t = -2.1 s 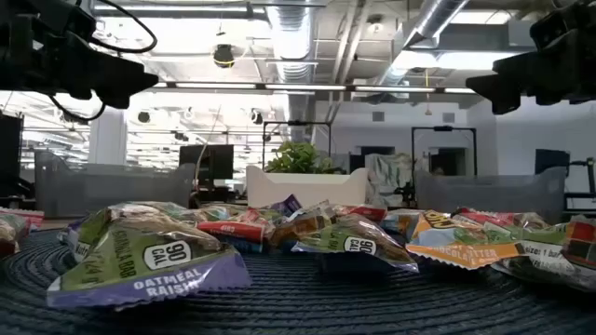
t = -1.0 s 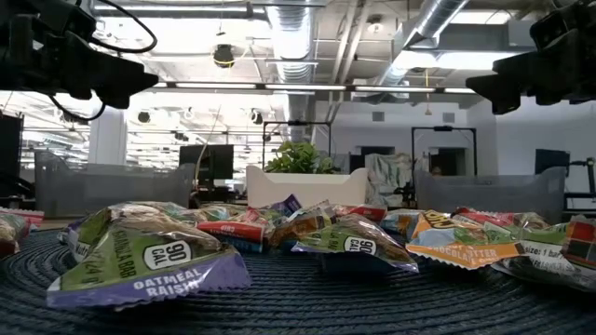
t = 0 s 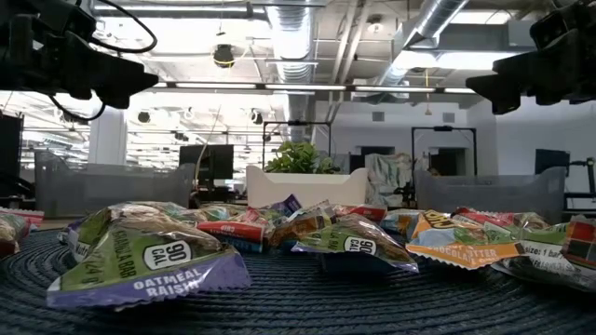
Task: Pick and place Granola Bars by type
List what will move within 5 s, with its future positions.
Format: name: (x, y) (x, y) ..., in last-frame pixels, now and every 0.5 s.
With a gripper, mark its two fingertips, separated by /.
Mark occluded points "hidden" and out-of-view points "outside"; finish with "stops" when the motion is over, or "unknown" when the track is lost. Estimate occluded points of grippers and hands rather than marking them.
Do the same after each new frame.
robot's left gripper: (156, 81)/(143, 73) (157, 81)/(143, 73) (157, 81)/(143, 73) (156, 81)/(143, 72) (156, 82)/(143, 72) (156, 81)/(143, 71) (162, 68)/(158, 63) (162, 64)/(156, 57) (150, 58)/(131, 42) outside (229, 11)/(208, 6)
robot's right gripper: (492, 68)/(466, 83) (491, 61)/(466, 77) (489, 67)/(465, 86) (487, 68)/(464, 86) (487, 47)/(463, 60) (488, 29)/(465, 44) (481, 22)/(460, 40) (444, 12)/(428, 27) (365, 42)/(355, 55) (359, 44)/(351, 56) (363, 63)/(354, 76)

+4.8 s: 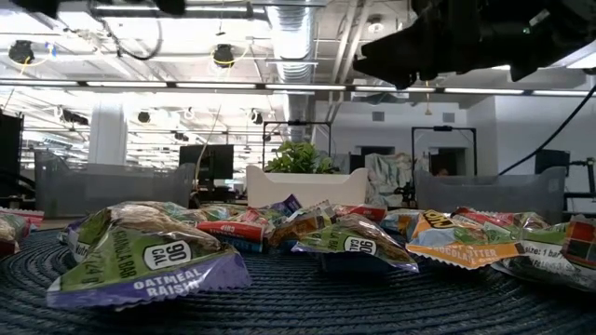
red and green granola bar: (9, 229) (9, 229) (9, 229) (8, 228) (4, 227) (9, 210) (104, 165) (237, 131) (288, 134) hidden hidden
oatmeal raisin granola bar: (149, 258) (149, 258) (149, 258) (147, 258) (143, 259) (135, 260) stops
robot's left gripper: outside (210, 63)/(183, 62) (77, 79)/outside (48, 188)/outside (22, 242)/outside outside (74, 164)/(48, 163) (245, 117)/(243, 123) (295, 128)/(295, 131) (289, 131)/(292, 141) (243, 111)/(229, 114)
robot's right gripper: (361, 52)/(352, 66) (370, 67)/(358, 79) (373, 62)/(359, 75) (376, 59)/(360, 72) (376, 59)/(360, 72) (376, 59)/(360, 72) (377, 61)/(361, 73) (377, 61)/(361, 73) (379, 67)/(362, 79) (379, 67)/(362, 80) (373, 100)/(350, 111)

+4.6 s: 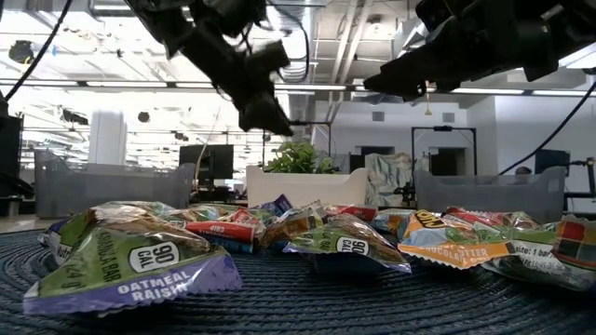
orange granola bar: (410, 220) (410, 220) (410, 220) (410, 220) (412, 220) (423, 207) (442, 176) (461, 145) (495, 149) (492, 159) hidden
oatmeal raisin granola bar: (132, 261) (132, 261) (132, 261) (132, 261) (137, 261) (151, 260) (171, 259) (190, 258) stops
robot's left gripper: (289, 122)/(292, 133) (223, 111)/(203, 114) (163, 115)/(137, 122) stops
robot's right gripper: (381, 73)/(364, 85) (361, 107)/(338, 117) (353, 179)/(351, 180) (403, 197)/(398, 198) (418, 229)/(415, 225) (426, 237)/(421, 232) (391, 195)/(390, 194) (445, 151)/(446, 149) (475, 151)/(475, 148) (476, 157)/(479, 146) (472, 143)/(480, 122)

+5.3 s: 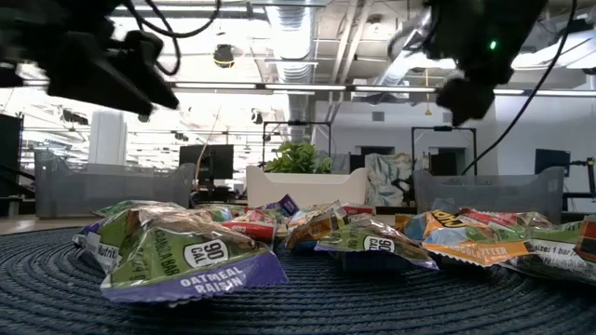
purple and green granola bar: (264, 212) (264, 212) (263, 212) (257, 209) (271, 187) (275, 159) (210, 133) (147, 138) (130, 177) (119, 204) (119, 204)
robot's left gripper: (179, 104)/(156, 110) (232, 170)/(215, 177) (241, 208)/(225, 213) (229, 214)/(221, 216) (242, 202)/(236, 203) (272, 157)/(268, 160) (186, 127)/(187, 131) (129, 131)/(131, 136) (128, 131)/(131, 136) (122, 133)/(128, 145) (141, 135)/(144, 146)
robot's right gripper: (454, 125)/(465, 108) (440, 55)/(448, 43) (452, 41)/(456, 28) (441, 51)/(448, 38) (441, 51)/(448, 38) (441, 51)/(448, 38) (442, 53)/(448, 41) (434, 65)/(442, 52) (432, 70)/(440, 58) (426, 78)/(431, 68) (344, 123)/(341, 114)

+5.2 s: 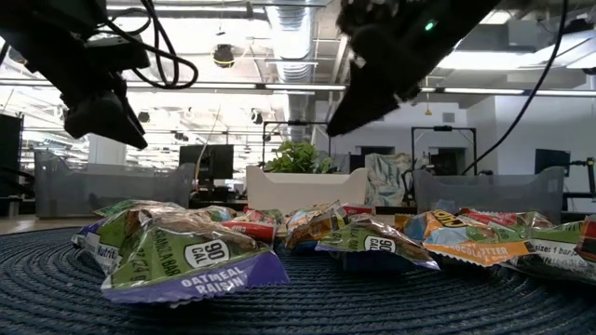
red and green granola bar: (332, 215) (332, 215) (332, 215) (335, 217) (330, 213) (315, 213) (311, 213) (311, 213) (309, 212) (308, 211) (292, 189)
robot's right gripper: (330, 135)/(339, 133) (320, 164)/(327, 161) (316, 190)/(326, 189) (323, 215)/(331, 213) (318, 204)/(321, 203) (303, 181)/(303, 181) (309, 177)/(310, 176) (303, 187)/(309, 182) (307, 218)/(311, 211) (306, 215)/(307, 213) (292, 195)/(292, 195)

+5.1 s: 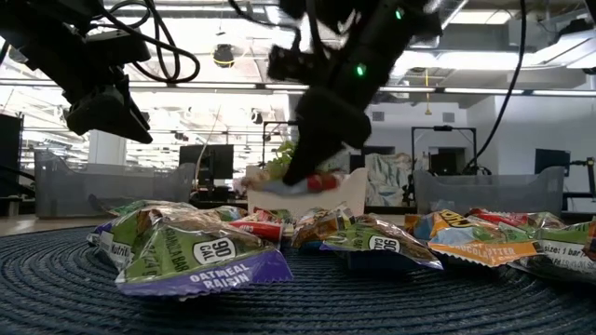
red and green granola bar: (289, 183) (305, 146) hidden hidden hidden hidden hidden hidden hidden hidden hidden
oatmeal raisin granola bar: (198, 254) (198, 254) (198, 254) (198, 254) (198, 254) (198, 254) (198, 254) (198, 254) (198, 254) (191, 252) (184, 250)
robot's left gripper: (148, 128)/(150, 140) (148, 128)/(150, 140) (148, 128)/(150, 140) (161, 133)/(159, 144) (169, 134)/(163, 143) (171, 132)/(166, 141) (176, 138)/(157, 142) (168, 121)/(109, 121) (212, 169)/(130, 168) (185, 224)/(90, 222) (176, 248)/(103, 250)
robot's right gripper: (288, 181)/(288, 180) (305, 148)/(305, 147) (311, 168)/(314, 165) (334, 135)/(332, 130) (393, 59)/(381, 62) (439, 98)/(404, 101) (435, 134)/(403, 136) (440, 136)/(407, 137) (445, 141)/(413, 143) (449, 145)/(417, 146) (450, 147)/(418, 148)

